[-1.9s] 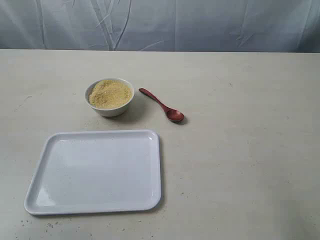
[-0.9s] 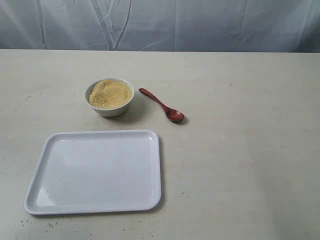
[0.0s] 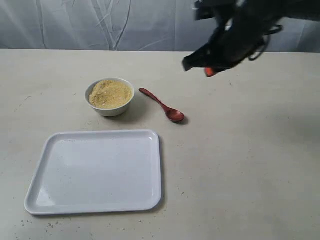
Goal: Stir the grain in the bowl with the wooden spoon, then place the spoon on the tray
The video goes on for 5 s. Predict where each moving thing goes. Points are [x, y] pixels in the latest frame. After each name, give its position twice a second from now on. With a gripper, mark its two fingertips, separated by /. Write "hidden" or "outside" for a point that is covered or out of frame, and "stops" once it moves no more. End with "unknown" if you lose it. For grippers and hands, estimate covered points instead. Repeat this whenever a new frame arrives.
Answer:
dark red wooden spoon: [163, 106] [163, 106] [163, 106] [165, 106] [161, 77] [133, 57] [119, 76] [118, 84] [119, 88] stops
robot's right gripper: [209, 74]/[209, 74] [151, 89]/[157, 86] [145, 93]/[154, 86] [151, 98]/[155, 94] [151, 71]/[155, 69] [122, 40]/[127, 40] [132, 64]/[135, 67] [134, 70]/[138, 73] [134, 79]/[134, 79] [128, 69]/[128, 69] [110, 60]/[111, 60]

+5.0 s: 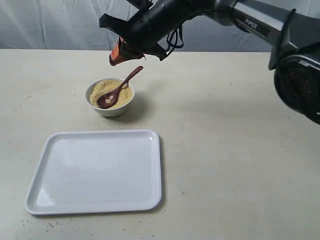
robot's right gripper: [110, 60]/[111, 60] [106, 64]/[106, 64] [144, 83]/[144, 83] [186, 65]/[186, 65] [119, 79]/[119, 79] [142, 107]/[142, 107] [173, 61]/[173, 61] [149, 74]/[149, 74] [133, 67]/[141, 78] [132, 62]/[139, 74] [130, 67]/[135, 77]

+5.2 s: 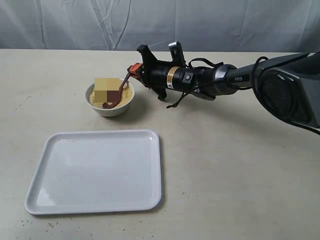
dark red wooden spoon: [121, 88] [117, 68] [112, 51] [110, 57] [111, 68] [113, 65] [106, 64] [109, 73] [104, 63] [103, 59] [104, 71]
robot's right gripper: [132, 69]/[133, 72] [128, 45]/[130, 47] [109, 34]/[111, 34] [104, 26]/[107, 25] [96, 51]/[98, 50] [97, 32]/[100, 31] [94, 48]/[97, 47] [100, 54]/[103, 53] [92, 38]/[95, 37] [94, 16]/[97, 16] [71, 36]/[74, 37]

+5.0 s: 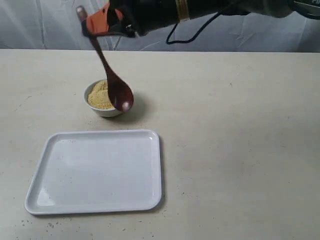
dark red wooden spoon: [106, 65] [71, 128] [99, 65] [173, 41] [138, 120] [114, 170] [115, 164] stops
robot's right gripper: [77, 30]/[79, 31] [33, 108]/[36, 108] [80, 27]/[84, 27] [165, 21]/[169, 19] [92, 127]/[95, 124] [83, 162]/[98, 139] [267, 80]/[268, 80] outside outside outside outside

